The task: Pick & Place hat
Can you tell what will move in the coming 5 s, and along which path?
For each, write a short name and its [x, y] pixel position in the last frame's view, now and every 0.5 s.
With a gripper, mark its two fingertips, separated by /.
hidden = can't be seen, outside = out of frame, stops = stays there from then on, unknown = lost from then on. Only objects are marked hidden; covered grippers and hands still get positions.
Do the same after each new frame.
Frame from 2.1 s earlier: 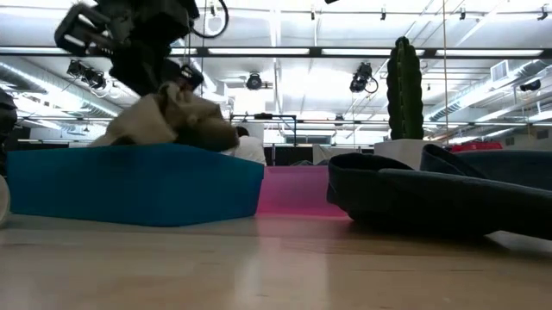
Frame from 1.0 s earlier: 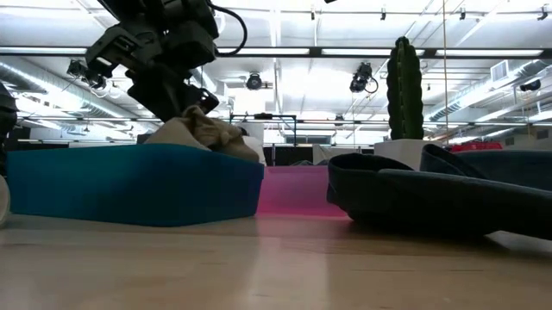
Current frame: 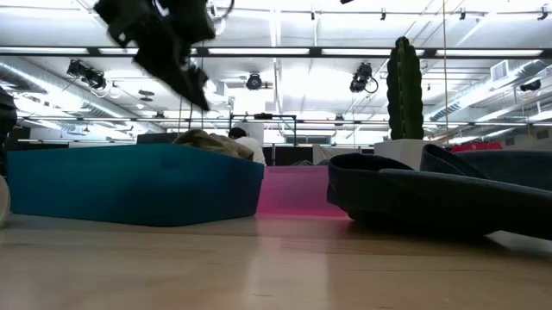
dark blue denim cap: [453, 191] [453, 191] [453, 191] [454, 191] [457, 190] [446, 114] hidden hidden hidden hidden hidden
robot's left gripper: [209, 107]/[194, 95] [248, 12]/outside [252, 1]/outside [252, 2]/outside [252, 2]/outside [252, 2]/outside outside outside outside outside outside
robot's right gripper: outside/[342, 0] [413, 27]/[423, 40] [492, 97]/[498, 111] [513, 140]/[520, 154] [527, 179]/[531, 184] [508, 114]/[508, 115] outside outside outside outside outside

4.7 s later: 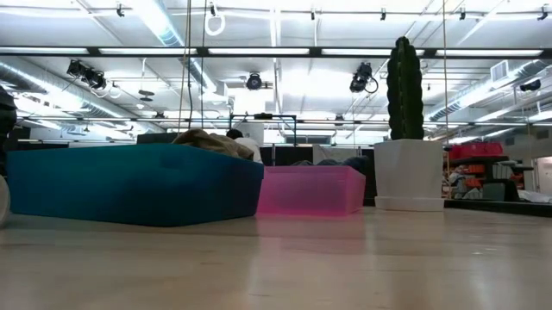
dark blue denim cap: hidden hidden hidden [274, 4] [290, 27] [305, 67] [314, 102] [314, 104] [303, 114] [304, 116] [306, 143]
robot's left gripper: outside outside outside outside outside [302, 20]/[304, 17] [308, 43]/[309, 41] [310, 42]/[311, 39] [299, 55]/[299, 53] [297, 58]/[296, 57] [303, 90]/[302, 89]
robot's right gripper: outside outside outside outside outside outside outside outside outside [412, 14]/[412, 14] [408, 13]/[408, 13]

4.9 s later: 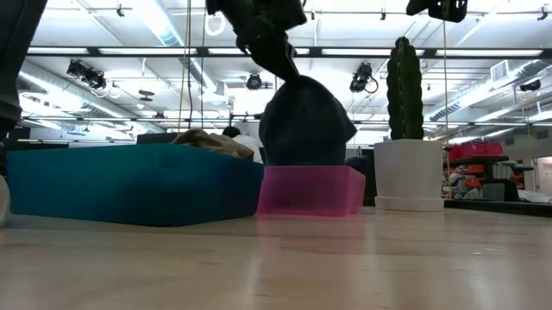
dark blue denim cap: [306, 139] [305, 159] [307, 160] [308, 165] [309, 170] stops
robot's left gripper: [301, 83]/[299, 83] [309, 119]/[309, 119] [314, 116]/[313, 116] [315, 132]/[315, 132] [327, 124]/[328, 127] [306, 79]/[313, 85] [257, 25]/[264, 19] [208, 66]/[216, 61] [201, 74]/[216, 68] [205, 120]/[215, 121] [207, 149]/[213, 152]
robot's right gripper: [410, 13]/[410, 13] [408, 12]/[408, 12] [408, 12]/[408, 12] [407, 12]/[407, 12] [407, 12]/[407, 12] [407, 13]/[407, 13] [409, 9]/[409, 12] outside outside/[387, 10] stops

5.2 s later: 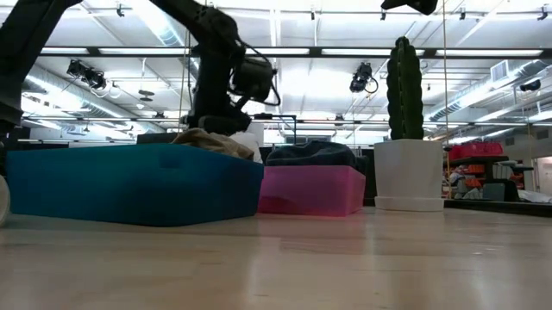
tan cap: hidden hidden hidden [203, 113] [221, 52] [255, 10] hidden hidden hidden hidden hidden
robot's left gripper: [195, 164]/[201, 168] [183, 181]/[187, 186] [182, 175]/[182, 176] [196, 102]/[197, 102] [206, 5]/[206, 4] outside outside outside outside outside outside
robot's right gripper: outside/[384, 7] outside/[382, 5] outside/[382, 5] outside/[381, 4] outside outside outside outside outside outside outside

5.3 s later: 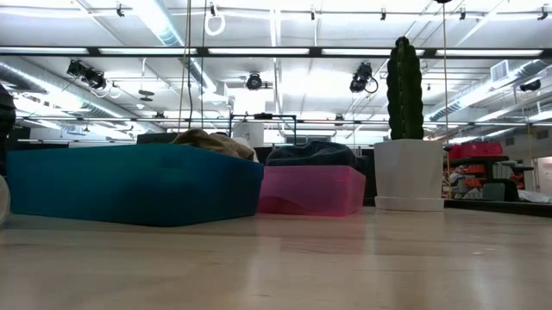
tan cap: hidden hidden hidden hidden hidden hidden hidden hidden hidden [219, 31] [149, 85]
robot's left gripper: outside outside outside outside outside outside outside outside outside outside [138, 19]/[139, 18]
robot's right gripper: outside outside outside outside outside outside outside outside outside outside outside/[348, 2]

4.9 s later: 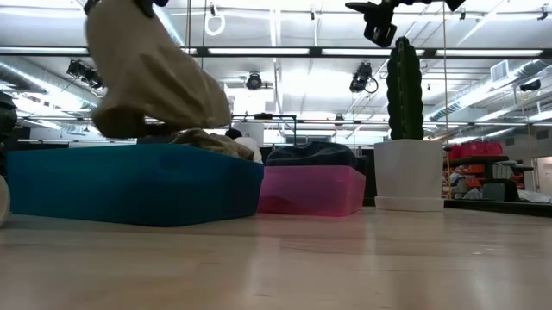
tan cap: [154, 79] [131, 110] [171, 141] [168, 143] [175, 137] [181, 127] [159, 132] [148, 146] [189, 151] [192, 160] [187, 170]
blue plastic bin: [135, 184] [135, 184] [139, 185] [137, 185] [133, 185] [131, 185] [132, 185] [145, 185] [196, 187] [204, 187] [202, 187]
robot's left gripper: [147, 18]/[148, 17] [133, 62]/[133, 62] [163, 95]/[164, 95] [151, 114]/[152, 113] [156, 94]/[156, 93] [169, 77]/[170, 76] [147, 86]/[148, 85] [142, 106]/[143, 105] [179, 112]/[180, 111] [176, 137]/[178, 136] [147, 157]/[164, 150]

